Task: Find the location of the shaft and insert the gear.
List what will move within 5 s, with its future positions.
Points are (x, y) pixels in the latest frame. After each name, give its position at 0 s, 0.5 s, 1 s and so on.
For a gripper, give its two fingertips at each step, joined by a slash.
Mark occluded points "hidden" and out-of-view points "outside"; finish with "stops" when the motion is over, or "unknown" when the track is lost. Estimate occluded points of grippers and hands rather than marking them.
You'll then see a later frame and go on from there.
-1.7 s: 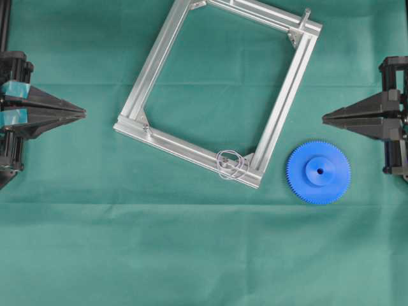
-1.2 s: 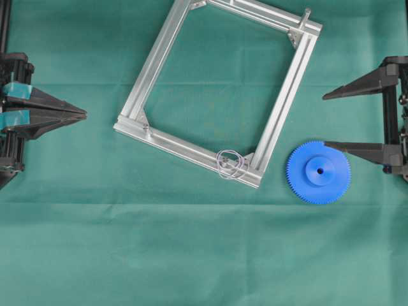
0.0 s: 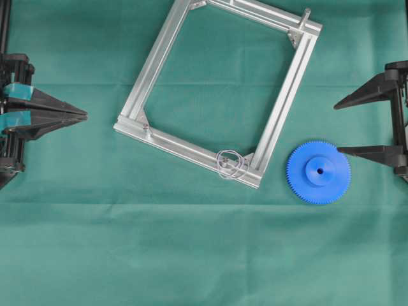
robot's right gripper: (343, 172)/(340, 123) (350, 185)/(347, 138) (340, 189)/(341, 146) (332, 192)/(335, 152) (328, 194)/(333, 156) (324, 201)/(328, 163) (323, 203)/(328, 166) (323, 207)/(328, 169) (324, 207)/(329, 170) (324, 203)/(329, 174) (326, 203)/(330, 174)

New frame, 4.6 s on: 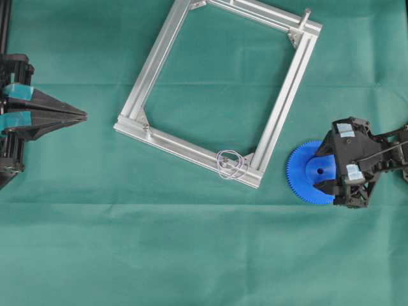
blue plastic gear: (319, 172) (324, 173) (326, 169) (326, 163) (315, 160) (284, 160) (253, 161) (245, 159) (237, 158) (237, 159) (233, 161)
robot's right gripper: (324, 203)/(328, 174) (326, 203)/(331, 174) (328, 200)/(332, 169) (330, 193)/(335, 160) (316, 195)/(321, 161) (277, 200)/(283, 165) (252, 194)/(259, 159) (244, 194)/(251, 160) (235, 190)/(242, 157) (234, 190)/(241, 157) (230, 192)/(238, 159)

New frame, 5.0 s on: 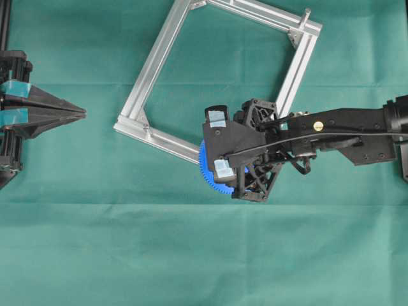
blue plastic gear: (233, 161) (221, 166) (217, 152) (222, 149) (226, 157) (226, 172) (224, 164) (223, 146) (224, 146) (227, 160) (228, 161)
robot's right gripper: (230, 192)/(238, 159) (216, 201)/(223, 168) (212, 181)/(219, 147) (223, 176)/(230, 143) (227, 185)/(234, 152) (225, 208)/(230, 174) (223, 204)/(229, 169) (222, 180)/(229, 147) (224, 174)/(232, 142) (229, 196)/(236, 163) (230, 197)/(238, 165)

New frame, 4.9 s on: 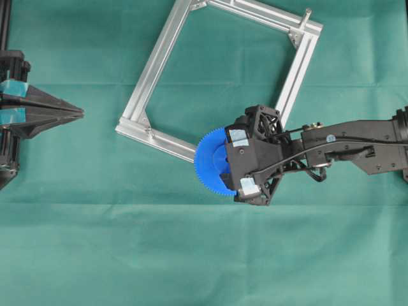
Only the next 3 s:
robot's right gripper: (230, 197)/(238, 165) (230, 197)/(237, 164) (228, 198)/(235, 165) (227, 199)/(234, 167) (226, 200)/(233, 169) (227, 201)/(234, 169) (227, 206)/(235, 167)

